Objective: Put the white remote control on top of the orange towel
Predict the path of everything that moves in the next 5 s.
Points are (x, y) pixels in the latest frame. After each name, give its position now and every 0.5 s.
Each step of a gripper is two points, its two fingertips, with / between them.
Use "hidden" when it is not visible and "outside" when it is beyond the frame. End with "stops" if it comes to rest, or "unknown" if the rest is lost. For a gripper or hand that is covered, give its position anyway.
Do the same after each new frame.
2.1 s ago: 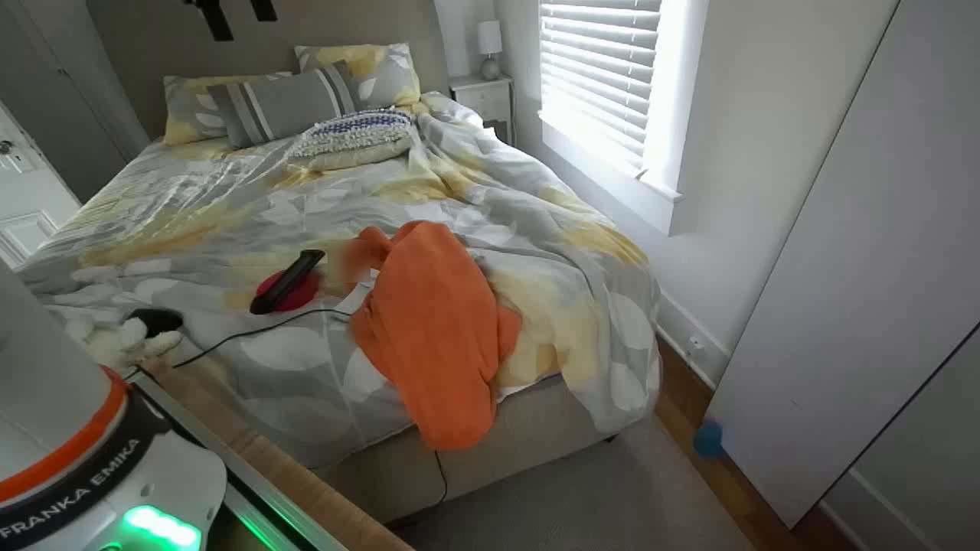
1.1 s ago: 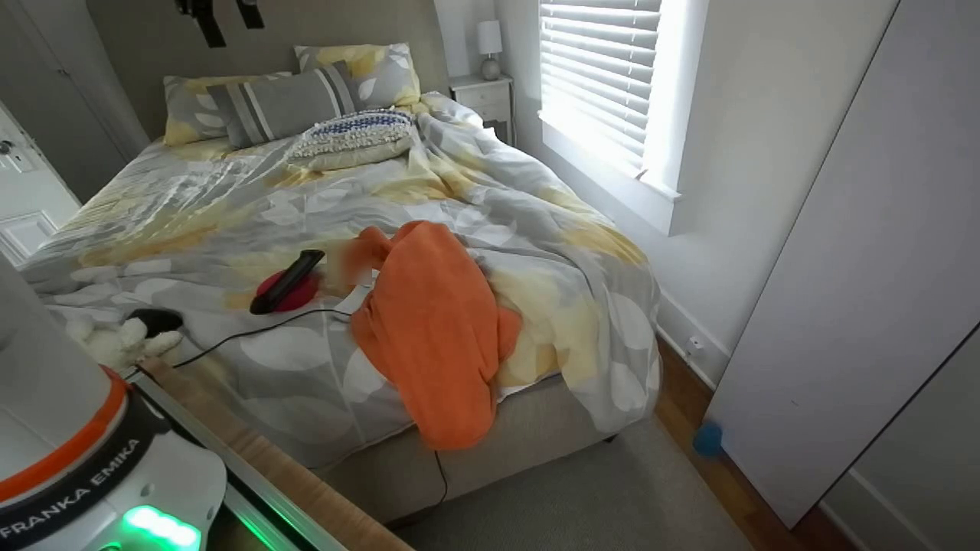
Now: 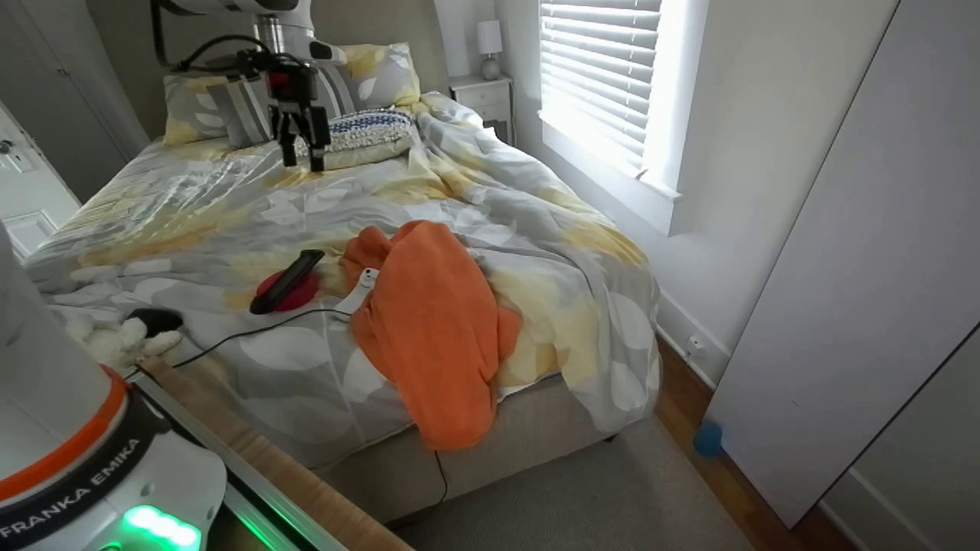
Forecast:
white remote control: (357, 294) (357, 294) (357, 294) (357, 294) (357, 294) (357, 294) (358, 294) (358, 292) (358, 288) (367, 270) (386, 235)
gripper: (319, 172)/(294, 168) (336, 216)/(307, 207) (338, 220)/(310, 210) (342, 260)/(315, 248) (354, 279)/(325, 266) (372, 283)/(343, 270) (386, 283)/(356, 270) (387, 286)/(357, 273) (384, 287)/(363, 278) (382, 255)/(360, 245) (375, 216)/(352, 200)

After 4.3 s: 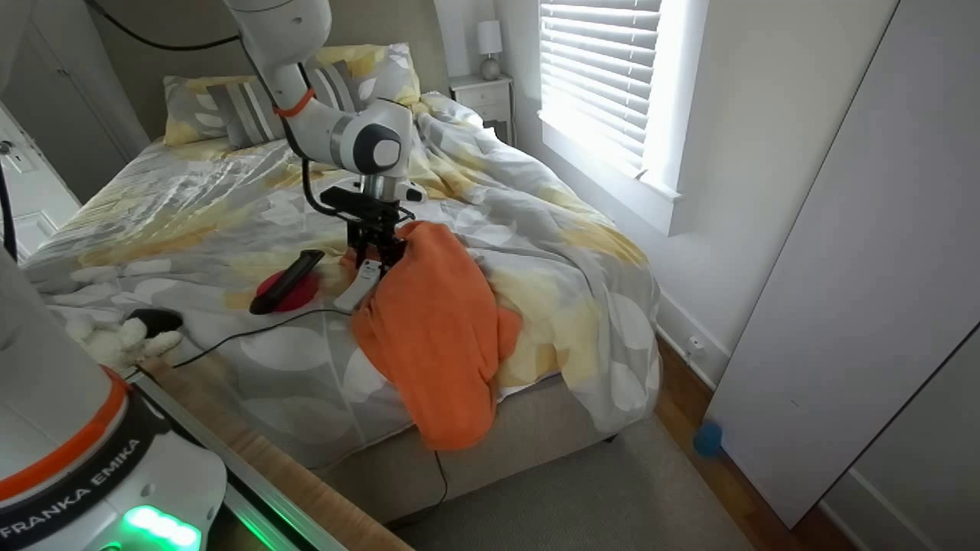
white remote control: (358, 286) (377, 251) (397, 216) (407, 179) (424, 136) (430, 131) hidden hidden hidden hidden hidden
gripper: (384, 278)/(363, 269) (375, 229)/(352, 216) (396, 208)/(373, 192) (415, 171)/(391, 160) (436, 113)/(413, 105) (438, 118)/(414, 110) (443, 107)/(418, 98) (444, 141)/(418, 132) (446, 175)/(418, 167) (452, 200)/(424, 193) (449, 199)/(421, 192)

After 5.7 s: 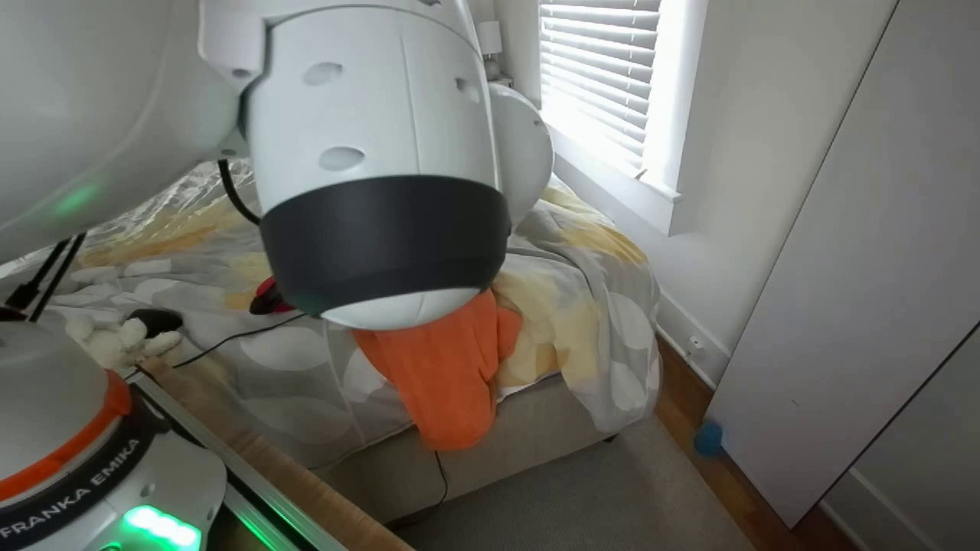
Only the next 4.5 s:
gripper: (435, 204)/(405, 199) (437, 229)/(408, 227) (443, 239)/(413, 240) (456, 249)/(425, 252) (481, 250)/(438, 256) (487, 218)/(442, 216) (470, 196)/(428, 193) (461, 198)/(423, 193) (450, 197)/(423, 178) (449, 198)/(426, 177)

